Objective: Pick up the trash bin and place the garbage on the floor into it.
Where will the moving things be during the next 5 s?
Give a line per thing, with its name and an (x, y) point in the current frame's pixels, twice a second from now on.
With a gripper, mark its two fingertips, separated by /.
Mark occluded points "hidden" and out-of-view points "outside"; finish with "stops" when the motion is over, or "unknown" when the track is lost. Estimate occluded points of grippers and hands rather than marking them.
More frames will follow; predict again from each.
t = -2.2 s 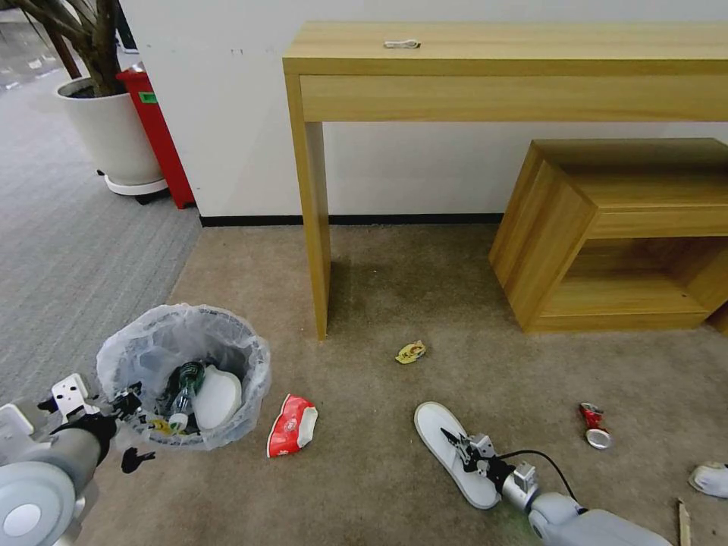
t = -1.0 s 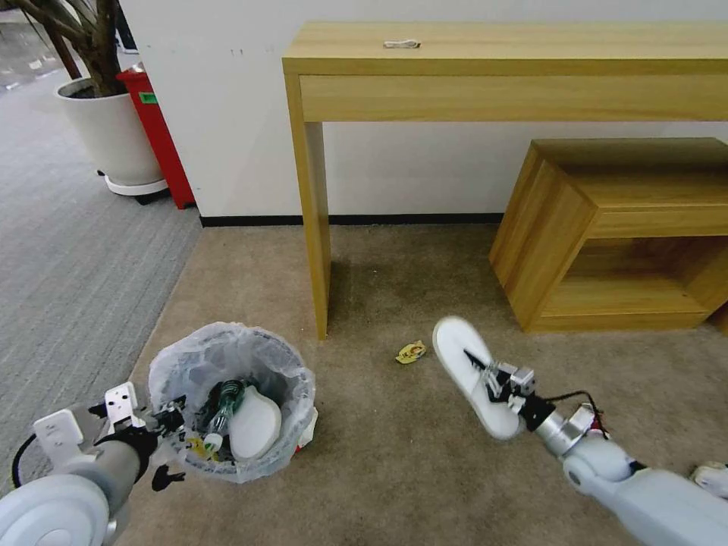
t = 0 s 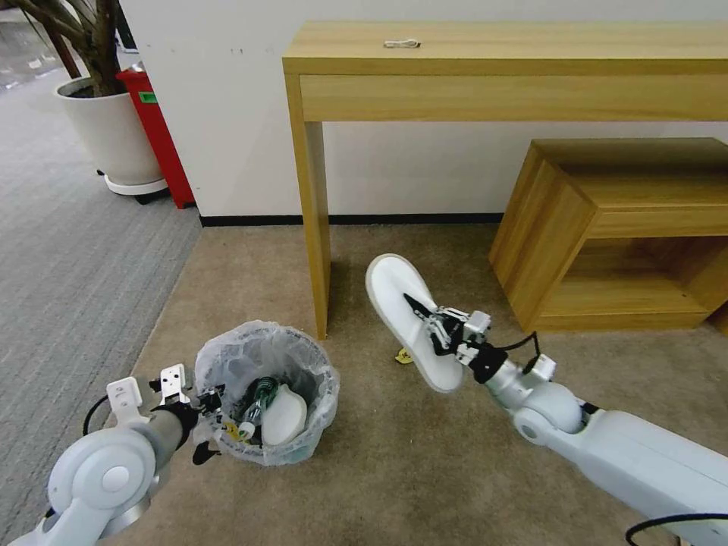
trash bin with plastic liner: (266, 392) (274, 396) (280, 398) (282, 400) (282, 400) (278, 395) (273, 394) (273, 394) (269, 388) (263, 380) (249, 375)
white slipper: (414, 323) (351, 309) (296, 300) (269, 315) (246, 330) (245, 341) (252, 347) (257, 365) (254, 367) (246, 359) (232, 357)
robot's left gripper: (222, 389)/(223, 389) (234, 396)/(234, 396) (239, 397)/(239, 397) (241, 398)/(241, 398) (242, 396)/(242, 396) (236, 391)/(236, 391) (229, 385)/(229, 385) (231, 385)/(231, 385) (226, 381)/(226, 381) (221, 377)/(221, 377) (209, 376)/(210, 376)
robot's right gripper: (408, 297)/(408, 297) (345, 278)/(345, 278) (285, 272)/(285, 272) (258, 286)/(258, 286) (232, 307)/(231, 308) (236, 318)/(236, 319) (246, 315)/(236, 329) (247, 311)/(224, 345) (251, 312)/(237, 332) (255, 297)/(243, 313) (281, 270)/(269, 283)

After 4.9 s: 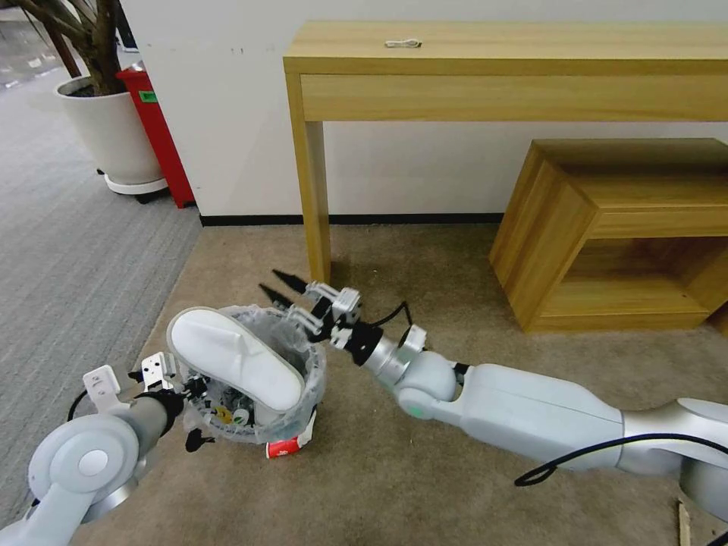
trash bin with plastic liner: (251, 375) (240, 375) (209, 366) (194, 370) (179, 374) (176, 375) (180, 374) (181, 375) (179, 375) (179, 378) (184, 384)
white slipper: (234, 357) (223, 358) (192, 349) (173, 354) (153, 359) (150, 360) (157, 360) (158, 360) (156, 360) (154, 364) (160, 369)
crushed red paper cup: (291, 427) (291, 427) (291, 427) (291, 427) (291, 427) (289, 439) (285, 460) (283, 469) stops
robot's left gripper: (212, 376)/(212, 376) (199, 376)/(199, 376) (169, 370)/(169, 370) (143, 373)/(143, 372) (124, 384)/(124, 384) (127, 384)/(127, 384) (133, 384)/(133, 384) (136, 383)/(136, 383) (132, 383)/(132, 383) (130, 388)/(130, 388) (135, 394)/(136, 393)
robot's right gripper: (271, 279)/(259, 293) (356, 252)/(343, 263) (450, 276)/(430, 290) (490, 311)/(455, 336) (465, 339)/(434, 367) (463, 345)/(433, 373) (459, 345)/(429, 372) (455, 347)/(425, 375) (414, 381)/(390, 414) (392, 420)/(373, 457) (383, 440)/(362, 477)

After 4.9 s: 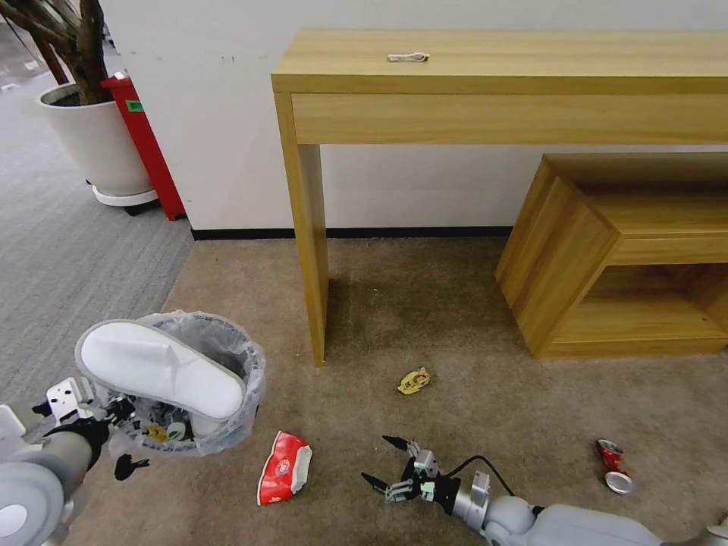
trash bin with plastic liner: (183, 383) (187, 386) (192, 382) (197, 380) (201, 379) (207, 379) (212, 377) (217, 375) (217, 375) (220, 374) (224, 376)
white slipper: (159, 369) (162, 371) (167, 368) (173, 365) (176, 363) (182, 364) (186, 361) (190, 359) (192, 359) (194, 359) (198, 360)
robot's left gripper: (134, 393)/(135, 393) (137, 395)/(137, 395) (142, 390)/(142, 390) (148, 388)/(148, 388) (152, 386)/(152, 386) (156, 385)/(156, 385) (164, 382)/(165, 381) (165, 381)/(165, 381) (167, 381)/(167, 381) (169, 379)/(169, 379) (173, 381)/(173, 380)
robot's right gripper: (385, 436)/(365, 474) (375, 441)/(354, 475) (354, 440)/(331, 473) (327, 441)/(302, 473) (323, 447)/(296, 477) (318, 449)/(292, 476) (328, 449)/(300, 474) (326, 449)/(299, 472) (319, 452)/(292, 478) (316, 459)/(291, 485) (307, 467)/(283, 494)

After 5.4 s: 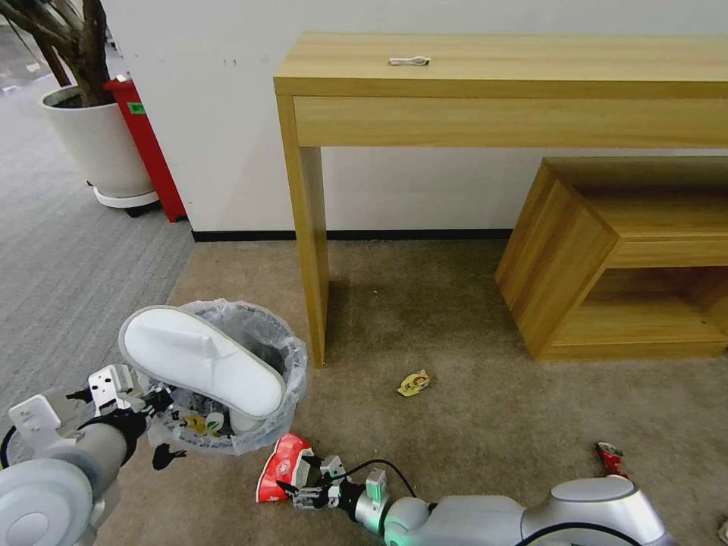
trash bin with plastic liner: (226, 377) (230, 378) (235, 378) (238, 376) (240, 375) (241, 376) (242, 389) (246, 399) (252, 407) (259, 410) (274, 414)
white slipper: (201, 361) (204, 362) (209, 362) (212, 360) (214, 359) (216, 361) (220, 374) (225, 383) (233, 390) (240, 394) (256, 397)
crushed red paper cup: (284, 469) (284, 469) (288, 467) (288, 466) (291, 467) (303, 462) (349, 440) (371, 421) (382, 373) (394, 336) (384, 313)
robot's left gripper: (176, 381)/(176, 381) (178, 382)/(179, 382) (184, 381)/(184, 381) (187, 380)/(187, 379) (189, 379)/(190, 379) (192, 380)/(192, 380) (194, 393)/(194, 393) (199, 403)/(199, 403) (204, 408)/(205, 408) (212, 411)/(212, 411) (226, 413)/(226, 413)
robot's right gripper: (301, 465)/(277, 490) (304, 459)/(286, 476) (315, 459)/(299, 474) (314, 461)/(300, 475) (306, 466)/(304, 468) (314, 463)/(314, 463) (360, 438)/(360, 438) (383, 419)/(383, 419) (394, 373)/(393, 373) (409, 337)/(409, 337) (404, 316)/(403, 317)

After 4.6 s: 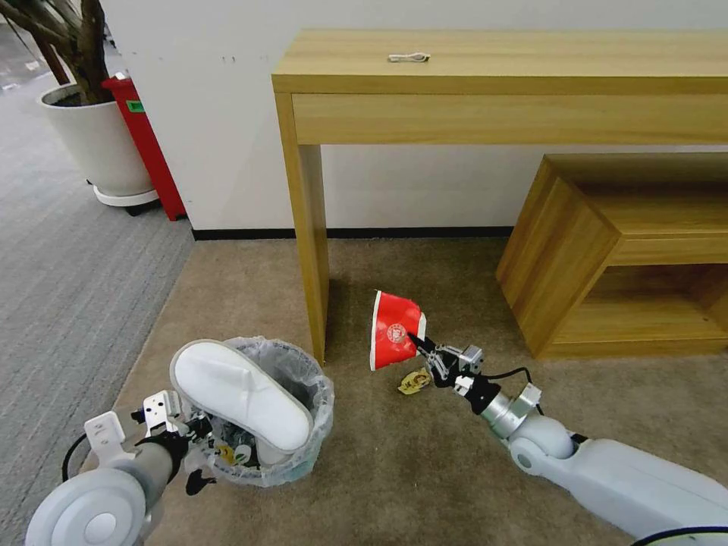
trash bin with plastic liner: (260, 411) (278, 415) (285, 415) (288, 415) (285, 411) (281, 405) (278, 397) (275, 397) (278, 398) (279, 401) (280, 404)
white slipper: (241, 395) (259, 398) (268, 399) (273, 399) (270, 394) (265, 388) (259, 383) (262, 388) (269, 390) stops
crushed red paper cup: (396, 330) (381, 308) (341, 329) (305, 352) (278, 371) (268, 383) (264, 391) (264, 398) (268, 402) (268, 405) (268, 409)
robot's left gripper: (213, 411)/(213, 411) (231, 413)/(231, 413) (243, 414)/(243, 414) (244, 412)/(244, 412) (244, 407)/(244, 407) (239, 401)/(239, 401) (235, 394)/(235, 394) (227, 389)/(228, 389) (235, 391)/(236, 391) (240, 391)/(240, 391) (243, 394)/(243, 394)
robot's right gripper: (410, 333)/(410, 333) (397, 313)/(397, 314) (373, 322)/(373, 322) (327, 350)/(327, 351) (301, 366)/(301, 366) (288, 378)/(288, 378) (286, 384)/(286, 384) (283, 396)/(283, 397) (292, 393)/(280, 412) (302, 383)/(277, 427) (299, 382)/(272, 430)

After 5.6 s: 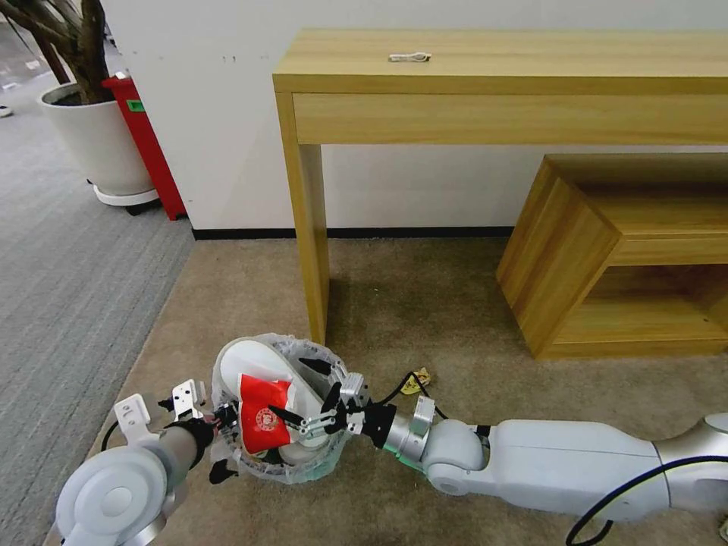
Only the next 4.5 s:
white slipper: (274, 394) (272, 397) (270, 398) (267, 393) (263, 388) (260, 385) (259, 388) stops
crushed red paper cup: (267, 413) (266, 417) (264, 419) (260, 415) (257, 411) (254, 408) (253, 411) stops
robot's left gripper: (241, 403)/(241, 403) (240, 408)/(240, 408) (237, 411)/(237, 411) (231, 406)/(231, 406) (224, 394)/(224, 394) (226, 397)/(226, 397) (222, 396)/(222, 396) (225, 400)/(225, 400) stops
robot's right gripper: (302, 362)/(272, 409) (294, 340)/(261, 388) (315, 294)/(278, 334) (389, 257)/(352, 279) (477, 256)/(436, 270) (532, 297)/(489, 309) (562, 316)/(516, 330) (560, 326)/(514, 341) (557, 323)/(512, 339) (548, 323)/(504, 339)

